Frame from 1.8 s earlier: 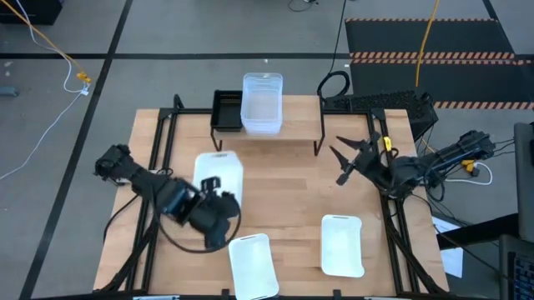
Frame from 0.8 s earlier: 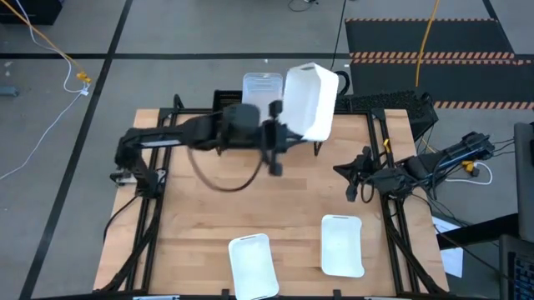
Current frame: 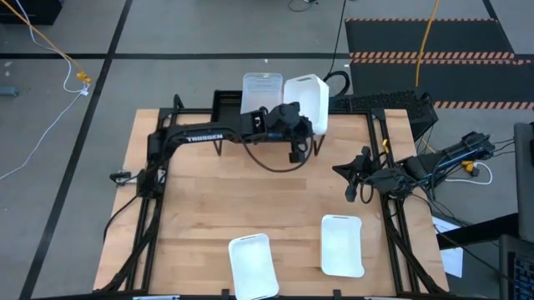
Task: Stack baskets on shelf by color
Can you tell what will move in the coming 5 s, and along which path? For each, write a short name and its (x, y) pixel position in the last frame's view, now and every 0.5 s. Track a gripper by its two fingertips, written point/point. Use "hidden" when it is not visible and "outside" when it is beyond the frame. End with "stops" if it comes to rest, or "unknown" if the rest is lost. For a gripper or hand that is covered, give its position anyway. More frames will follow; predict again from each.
white plastic basket: (305, 105) (304, 107) (303, 107) (302, 107) (302, 107) (302, 107) (301, 107) (295, 109) stops
robot's left gripper: (313, 132)/(313, 132) (309, 120)/(310, 124) (307, 120)/(309, 130) (309, 116)/(311, 125) (268, 142)/(270, 151) (250, 167)/(253, 175) (229, 164)/(233, 172) (229, 165)/(234, 173) (216, 162)/(220, 170) (210, 150)/(214, 158) (211, 158)/(215, 166)
robot's right gripper: (333, 168)/(333, 168) (332, 167)/(332, 167) (332, 168)/(332, 168) (332, 159)/(332, 159) (343, 141)/(343, 141) (339, 120)/(339, 120) (321, 114)/(321, 114) (313, 114)/(313, 114) (287, 177)/(288, 173) (264, 253)/(263, 244) (273, 297)/(270, 288)

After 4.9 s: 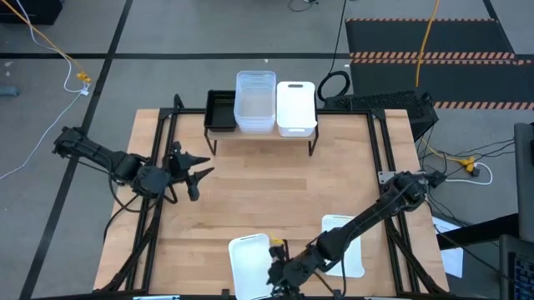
white plastic basket: (254, 268) (255, 268) (270, 250) (286, 232) (301, 214) (301, 215) (303, 212) (308, 206) (297, 185) (298, 120) (302, 84)
white plastic basket: (342, 246) (342, 246) (346, 246) (350, 245) stops
robot's left gripper: (211, 159)/(215, 168) (215, 156)/(219, 164) (216, 156)/(220, 165) (216, 156)/(220, 165) (216, 156)/(220, 165) (217, 154)/(221, 163) (216, 155)/(221, 163) (216, 155)/(221, 163) (216, 153)/(220, 162) (215, 148)/(220, 156) (215, 148)/(219, 156)
robot's right gripper: (270, 297)/(266, 288) (280, 296)/(275, 288) (275, 295)/(272, 291) (290, 265)/(290, 265) (303, 224)/(302, 219) (277, 217)/(280, 209) (267, 219)/(271, 214) (277, 218)/(278, 217) (284, 217)/(284, 217) (293, 129)/(293, 129) (287, 106)/(287, 106)

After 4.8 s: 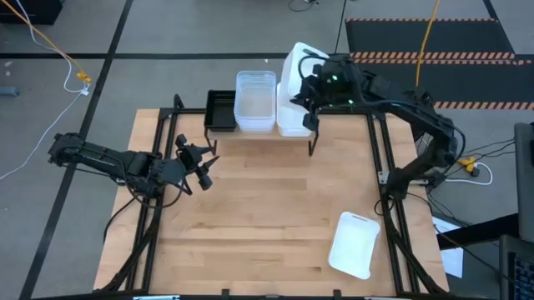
white plastic basket: (304, 77) (300, 93) (298, 99) stops
robot's left gripper: (215, 148)/(220, 156) (213, 147)/(218, 155) (213, 146)/(218, 154) (213, 146)/(218, 154) (220, 150)/(225, 158) (270, 192)/(270, 201) (319, 220)/(317, 229) (340, 235)/(337, 245) (340, 263)/(335, 272) (333, 264)/(329, 273) (335, 255)/(331, 263)
robot's right gripper: (289, 102)/(289, 102) (286, 113)/(286, 113) (288, 116)/(288, 114) (295, 111)/(297, 106) (298, 174)/(298, 168) (306, 190)/(308, 185) (314, 188)/(315, 182) (330, 173)/(332, 167) (335, 170)/(336, 165) stops

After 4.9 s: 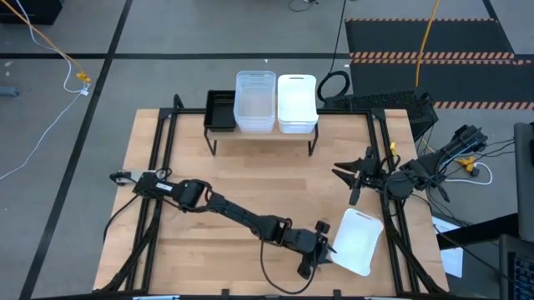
white plastic basket: (356, 242) (354, 238) (336, 227) (332, 229) (331, 234) (330, 237) (336, 227) (347, 220) (353, 223) stops
robot's left gripper: (335, 254)/(332, 263) (328, 253)/(325, 261) (320, 249)/(318, 253) (323, 248)/(322, 253) (328, 254)/(322, 275) (327, 262)/(326, 275) (325, 255)/(324, 256) (322, 235)/(322, 236) (329, 233)/(329, 239) (302, 199)/(302, 216) (264, 179)/(266, 187)
robot's right gripper: (333, 169)/(335, 165) (333, 170)/(335, 165) (333, 170)/(335, 165) (333, 171)/(335, 167) (333, 171)/(335, 167) (333, 171)/(335, 166) (333, 171)/(335, 166) (333, 171)/(335, 166) (333, 171)/(335, 166) (321, 221)/(320, 216) (333, 259)/(333, 253)

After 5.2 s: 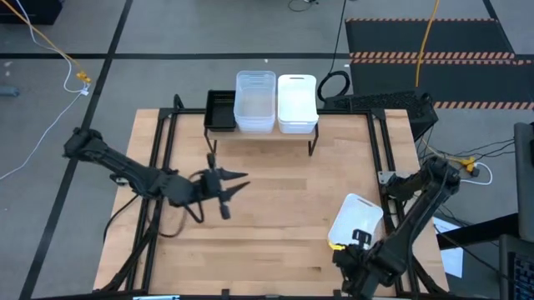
white plastic basket: (355, 225) (357, 225) (365, 223) (346, 174) (326, 125) (306, 76) (302, 85) (299, 94) (298, 98) stops
robot's left gripper: (250, 175)/(252, 182) (242, 174)/(244, 181) (242, 173)/(244, 181) (242, 175)/(244, 182) (236, 178)/(238, 184) (230, 176)/(232, 182) (227, 176)/(229, 182) (227, 176)/(229, 182) (226, 173)/(228, 179) (227, 186)/(228, 193) (209, 169)/(210, 175)
robot's right gripper: (343, 266)/(345, 259) (355, 262)/(359, 251) (366, 259)/(367, 259) (351, 231)/(351, 231) (325, 146)/(325, 146) (312, 111)/(312, 111) (312, 117)/(312, 117) (311, 121)/(311, 116) (312, 115)/(314, 106) (291, 170)/(291, 166) (323, 168)/(323, 167)

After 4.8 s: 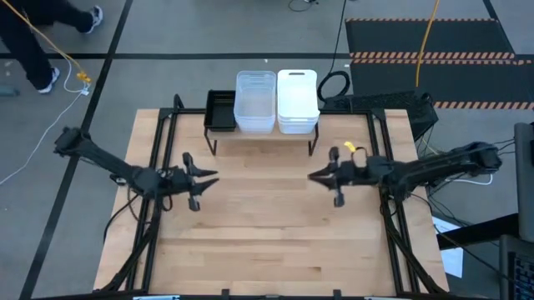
robot's left gripper: (219, 174)/(220, 180) (204, 168)/(205, 174) stops
robot's right gripper: (306, 177)/(306, 175) (331, 169)/(331, 169) stops

